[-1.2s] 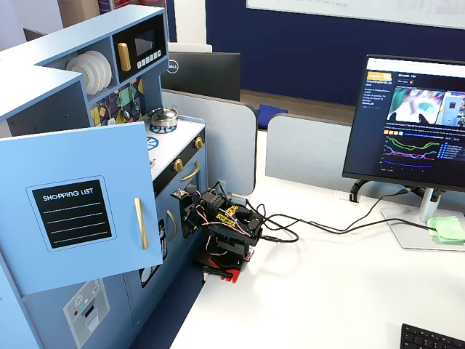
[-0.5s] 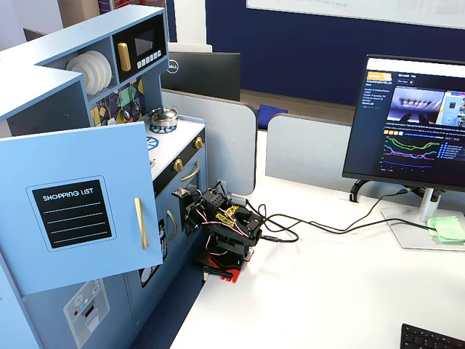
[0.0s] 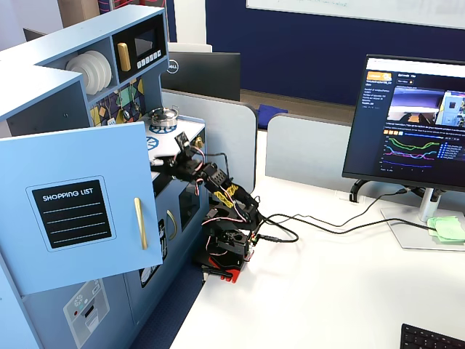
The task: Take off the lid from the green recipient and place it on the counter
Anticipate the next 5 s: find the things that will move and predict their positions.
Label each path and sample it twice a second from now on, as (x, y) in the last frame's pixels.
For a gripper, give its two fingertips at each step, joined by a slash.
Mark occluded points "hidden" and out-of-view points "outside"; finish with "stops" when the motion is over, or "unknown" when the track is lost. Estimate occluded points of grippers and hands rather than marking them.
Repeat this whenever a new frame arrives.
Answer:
green lid: hidden hidden hidden hidden (111, 127) (147, 120) (151, 144) stops
black robot gripper: (148, 169)/(154, 158) (133, 153)/(136, 139) (125, 148)/(127, 137) (126, 142)/(127, 137) (127, 134)/(128, 129) (153, 127)/(155, 121) (156, 149)/(158, 144) (156, 151)/(152, 143) (168, 174)/(168, 167) (175, 227)/(174, 221) (184, 241)/(183, 236)

